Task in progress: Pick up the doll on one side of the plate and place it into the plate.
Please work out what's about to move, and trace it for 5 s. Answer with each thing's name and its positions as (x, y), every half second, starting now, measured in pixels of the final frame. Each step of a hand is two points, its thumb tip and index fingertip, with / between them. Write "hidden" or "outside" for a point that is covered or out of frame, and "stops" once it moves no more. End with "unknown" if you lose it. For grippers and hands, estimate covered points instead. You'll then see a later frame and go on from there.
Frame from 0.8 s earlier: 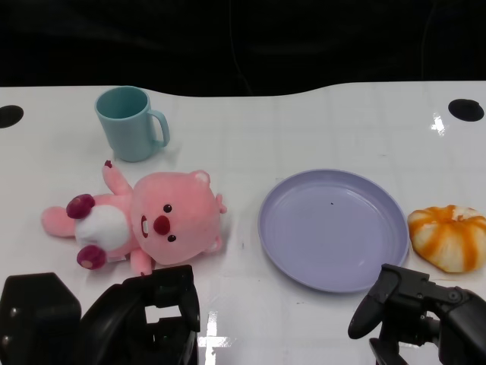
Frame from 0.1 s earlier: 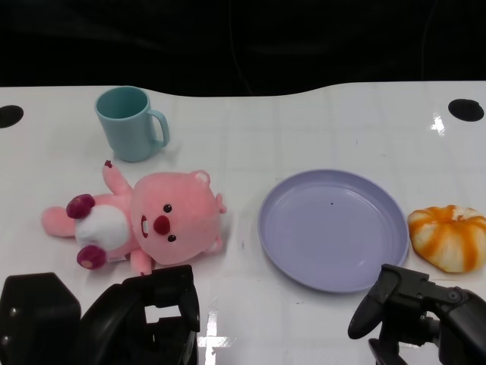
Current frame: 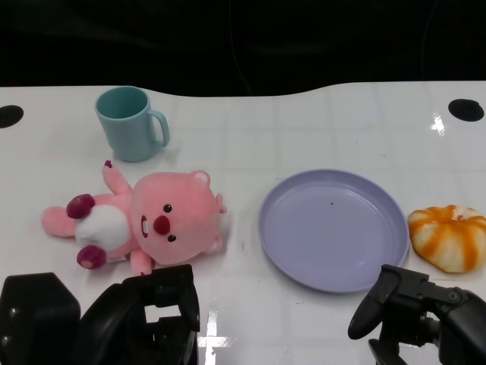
pink plush doll: (142, 219) (142, 219) (142, 219) (142, 219) (142, 219) (142, 219) (142, 219) (143, 219) (145, 219) (169, 210) (208, 194)
left robot hand: (193, 363)/(197, 330) (197, 363)/(202, 311) (178, 329)/(182, 253) (159, 294)/(163, 195) (137, 271)/(147, 163) (121, 255)/(131, 163) (116, 255)/(125, 185) (118, 254)/(125, 195) (121, 253)/(126, 206) (145, 243)/(150, 197) (183, 227)/(190, 175)
right robot hand: (381, 363)/(352, 336) (380, 363)/(350, 336) (377, 363)/(347, 334) (373, 363)/(343, 332) (372, 363)/(342, 332) (373, 363)/(343, 335) (373, 363)/(343, 338) (373, 363)/(344, 342) (374, 363)/(345, 345) stops

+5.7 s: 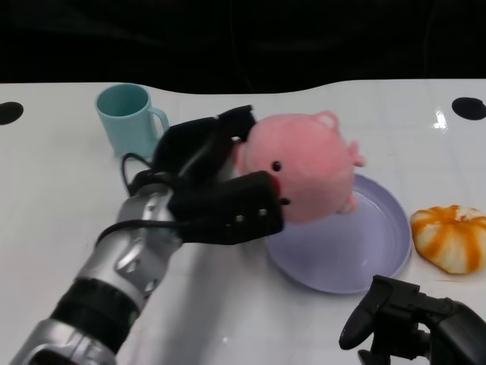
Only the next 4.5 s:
pink plush doll: (263, 172) (335, 185) (340, 223) (325, 215) stops
left robot hand: (237, 204)/(247, 144) (304, 221)/(315, 156) (310, 247)/(328, 175) (321, 230)/(338, 140) (313, 214)/(320, 129) (267, 218)/(279, 163) (218, 276)/(230, 230) (201, 344)/(207, 285) (209, 363)/(210, 303) (205, 363)/(209, 309)
right robot hand: (370, 363)/(342, 348) (364, 363)/(336, 348) (363, 363)/(335, 348) (364, 363)/(336, 348) (365, 363)/(338, 349) (364, 363)/(336, 348) (363, 363)/(336, 348) (365, 363)/(338, 345) (378, 363)/(352, 343) (379, 363)/(353, 344)

